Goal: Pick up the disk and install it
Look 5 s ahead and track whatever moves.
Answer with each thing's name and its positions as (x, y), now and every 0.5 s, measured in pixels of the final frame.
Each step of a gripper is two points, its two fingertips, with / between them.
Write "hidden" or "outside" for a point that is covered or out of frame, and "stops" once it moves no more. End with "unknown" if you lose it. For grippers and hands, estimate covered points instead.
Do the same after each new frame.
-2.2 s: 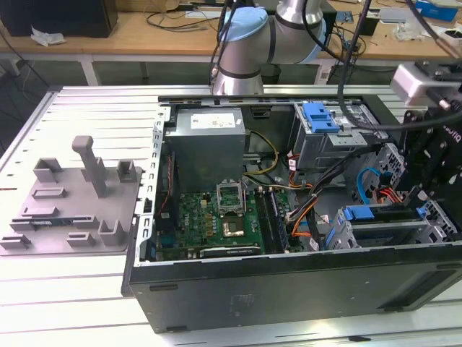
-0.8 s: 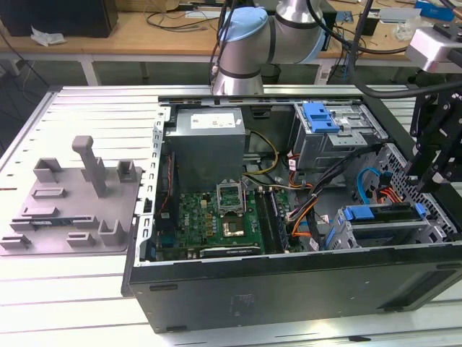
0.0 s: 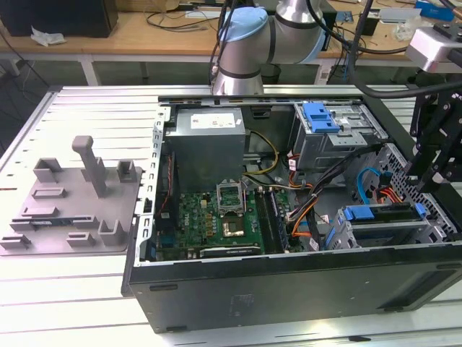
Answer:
gripper: (412, 177)/(422, 191) (409, 172)/(419, 186) (404, 166)/(414, 178) (401, 166)/(411, 178) (396, 167)/(407, 179) (393, 167)/(403, 179) (387, 169)/(397, 181) (384, 170)/(394, 182) (382, 172)/(392, 184) (379, 173)/(389, 186) (379, 174)/(388, 186)

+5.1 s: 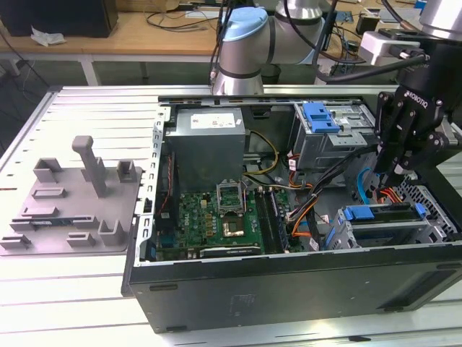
black SATA plug on blue cable: (385, 179) (384, 179) (382, 180) (381, 180) (381, 180) (381, 179) (385, 182) (388, 187) (391, 191) (392, 195) (393, 195)
gripper: (379, 174)/(388, 186) (380, 174)/(388, 186) (381, 175)/(386, 184) (383, 178)/(384, 181) (382, 178)/(384, 181) (382, 178)/(384, 181) (386, 180)/(388, 183) (390, 186)/(392, 189) (393, 192)/(395, 195) stops

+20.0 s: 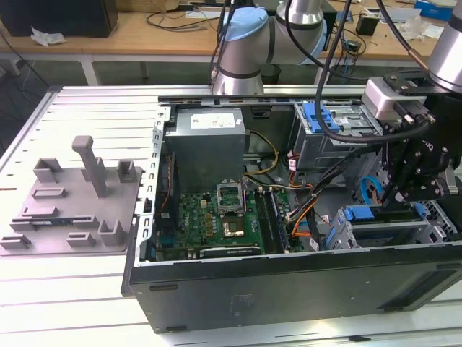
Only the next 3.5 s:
gripper: (387, 203)/(389, 207) (386, 204)/(388, 207) (386, 204)/(388, 208) (385, 204)/(388, 208) (385, 201)/(389, 209) (387, 199)/(391, 207) (392, 191)/(397, 199) (399, 182)/(404, 190)

